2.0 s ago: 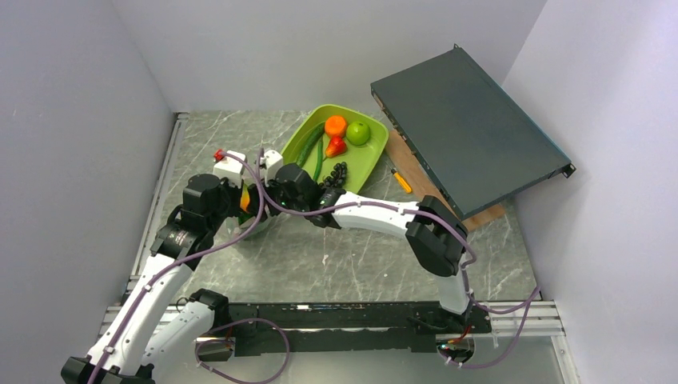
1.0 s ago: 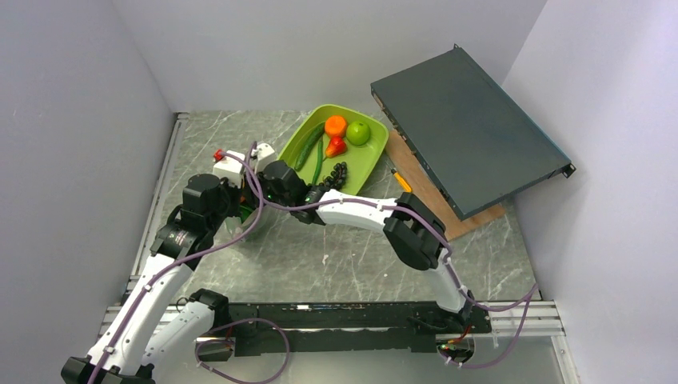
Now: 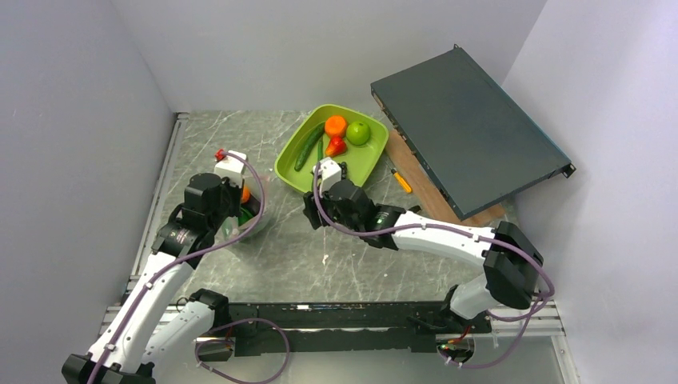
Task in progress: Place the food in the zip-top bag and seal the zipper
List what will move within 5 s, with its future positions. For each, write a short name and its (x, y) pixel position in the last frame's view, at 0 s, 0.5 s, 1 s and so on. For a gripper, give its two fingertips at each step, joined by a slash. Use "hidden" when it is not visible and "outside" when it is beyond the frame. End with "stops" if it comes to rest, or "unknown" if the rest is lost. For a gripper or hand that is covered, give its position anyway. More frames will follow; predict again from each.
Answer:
green apple: (358, 133) (358, 133) (358, 133) (358, 133) (360, 132) (357, 132) hidden hidden hidden (285, 207) (258, 211)
robot's right gripper: (305, 210)/(321, 199) (330, 175)/(352, 168) (331, 149)/(350, 137) (358, 144)/(372, 129) (353, 151)/(366, 134) (351, 144)/(364, 127) (351, 138)/(361, 125) (347, 144)/(360, 131) (337, 166)/(356, 155) (286, 217)/(300, 198) (254, 225)/(268, 206)

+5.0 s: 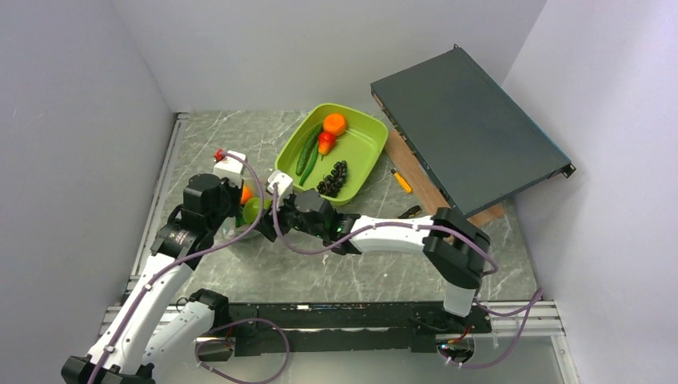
green apple: (255, 211) (246, 189) stops
robot's right gripper: (253, 223)/(268, 205) (232, 202)/(250, 186) (243, 208)/(264, 189) (249, 214)/(268, 196) (245, 206)/(250, 202) (245, 201)/(254, 195) (264, 215)/(278, 203) (300, 198)/(317, 188) (316, 153)/(340, 149) (317, 130)/(344, 128) (324, 128)/(349, 125)

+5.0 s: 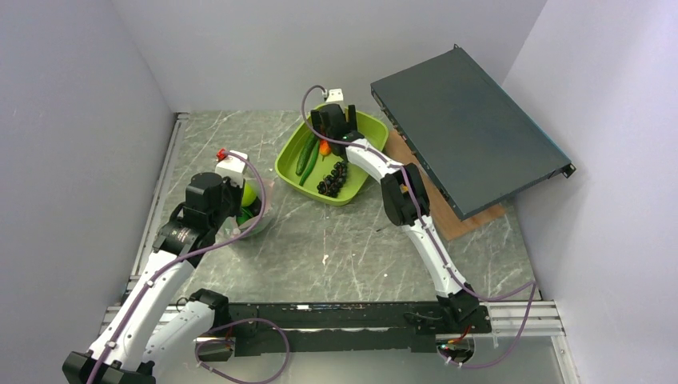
orange fruit: hidden hidden hidden (296, 200) (285, 200) (266, 198) (248, 196) (247, 203) (245, 211) stops
robot's right gripper: (324, 128)/(349, 125) (325, 129)/(344, 126) (323, 126)/(344, 121) (304, 177)/(325, 167) (267, 222)/(283, 207) (230, 204)/(248, 192) (229, 210)/(250, 195) (250, 214)/(274, 197) (268, 212)/(287, 202) (286, 196)/(303, 190) (316, 156)/(341, 153)

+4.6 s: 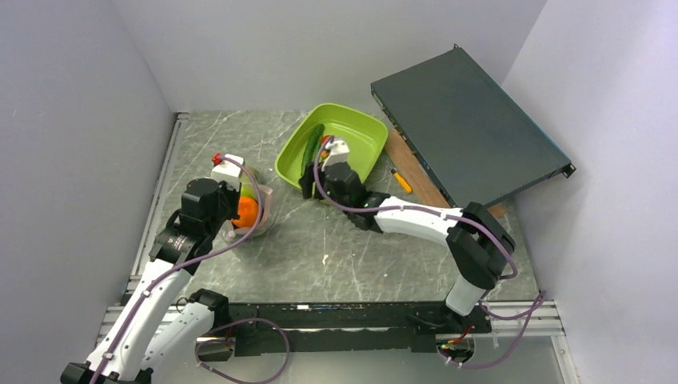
red pear: (329, 146) (329, 146) (329, 146) (329, 148) (328, 151) (304, 183) (277, 212) (246, 208) (246, 205) (265, 214) (267, 223)
robot's right gripper: (301, 180)/(320, 176) (315, 153)/(341, 150) (318, 141)/(343, 141) (321, 143)/(337, 144) (322, 145)/(337, 145) (321, 148)/(336, 147) (271, 212)/(284, 202) (238, 208)/(250, 199) (230, 204)/(243, 195) (247, 212)/(268, 199) (259, 212)/(282, 197)

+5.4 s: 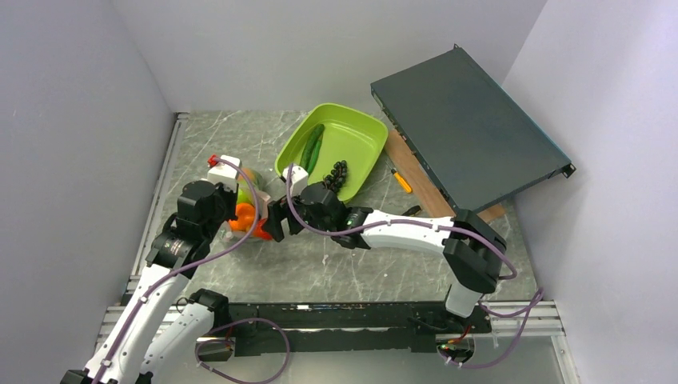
red pear: (264, 229) (320, 251) (368, 268) (381, 291) (375, 301) (366, 308) (368, 308) hidden (287, 231) (247, 208) (247, 197)
robot's right gripper: (263, 226)/(284, 211) (256, 233)/(271, 222) (308, 233)/(332, 217) (378, 243)/(407, 248) (365, 280)/(392, 278) (346, 298)/(370, 291) (352, 308)/(380, 297) (347, 291)/(363, 282) (271, 245)/(283, 235) (239, 218)/(251, 210) (236, 197)/(252, 194)

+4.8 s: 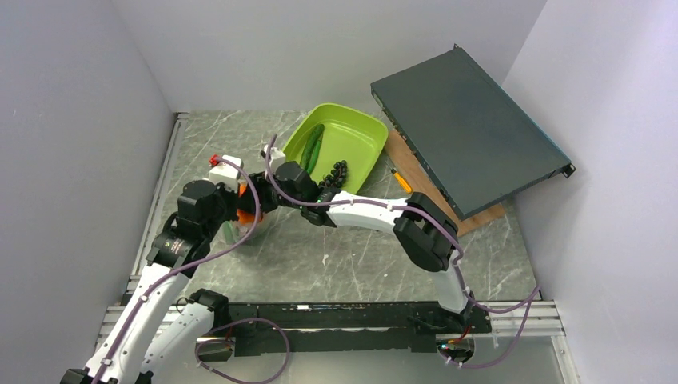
clear zip-top bag: (245, 211) (246, 212) (247, 213) (248, 212) (252, 202) (267, 223) (266, 239) (254, 239) stops
green apple: hidden hidden (244, 196) (244, 196) (245, 192) (261, 213) (261, 223) (247, 224) stops
orange fruit: (248, 212) (249, 211) (250, 212) (251, 213) (254, 210) (263, 234) (261, 249) (250, 251) (262, 241) stops
red pear: (247, 196) (247, 197) (248, 203) (249, 204) (252, 196) (267, 199) (275, 216) (264, 224) (258, 218) stops
orange-green mango: hidden hidden hidden hidden (243, 182) hidden (271, 213) (252, 206) hidden hidden hidden
robot's left gripper: (235, 192)/(235, 192) (237, 192)/(237, 192) (236, 192)/(236, 192) (236, 192)/(236, 192) (238, 192)/(238, 192) (243, 213)/(266, 223) (257, 212)/(262, 213) (239, 210)/(239, 210) (232, 206)/(232, 206) stops
robot's right gripper: (236, 204)/(250, 199) (237, 203)/(260, 199) (247, 199)/(273, 191) (261, 192)/(275, 185) (257, 175)/(257, 175) (271, 184)/(271, 184) (264, 196)/(264, 196) (267, 193)/(289, 178) (277, 273)/(297, 244) (270, 237)/(279, 230) (265, 253)/(286, 238)

